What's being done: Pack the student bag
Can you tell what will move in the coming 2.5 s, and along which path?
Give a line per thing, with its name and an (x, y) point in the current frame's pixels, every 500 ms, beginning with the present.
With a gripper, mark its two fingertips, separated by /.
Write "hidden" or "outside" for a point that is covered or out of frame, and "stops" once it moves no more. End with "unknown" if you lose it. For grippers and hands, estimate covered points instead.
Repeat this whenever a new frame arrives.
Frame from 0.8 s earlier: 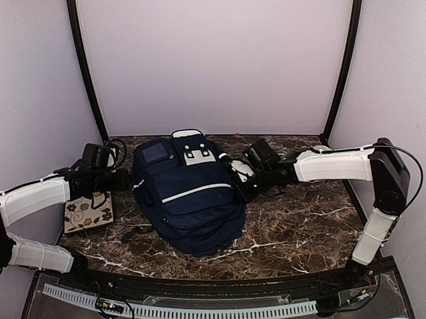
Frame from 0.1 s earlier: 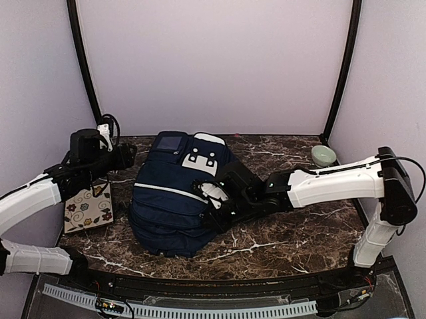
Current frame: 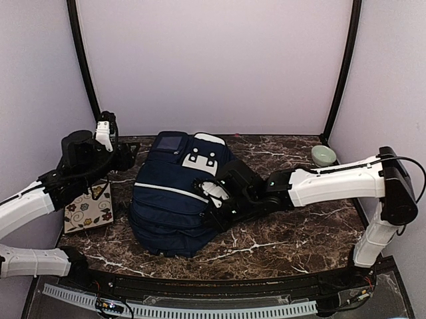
left gripper: (139, 144)/(134, 160) (167, 174)/(164, 185) (195, 204)/(194, 210) (208, 214)/(208, 218) (181, 165)/(177, 177) (138, 123)/(135, 141)
right gripper: (202, 216)/(205, 221) (209, 209)/(212, 214) (216, 201)/(219, 206) (219, 192)/(222, 197) (263, 163)/(264, 170) (322, 142)/(319, 156)

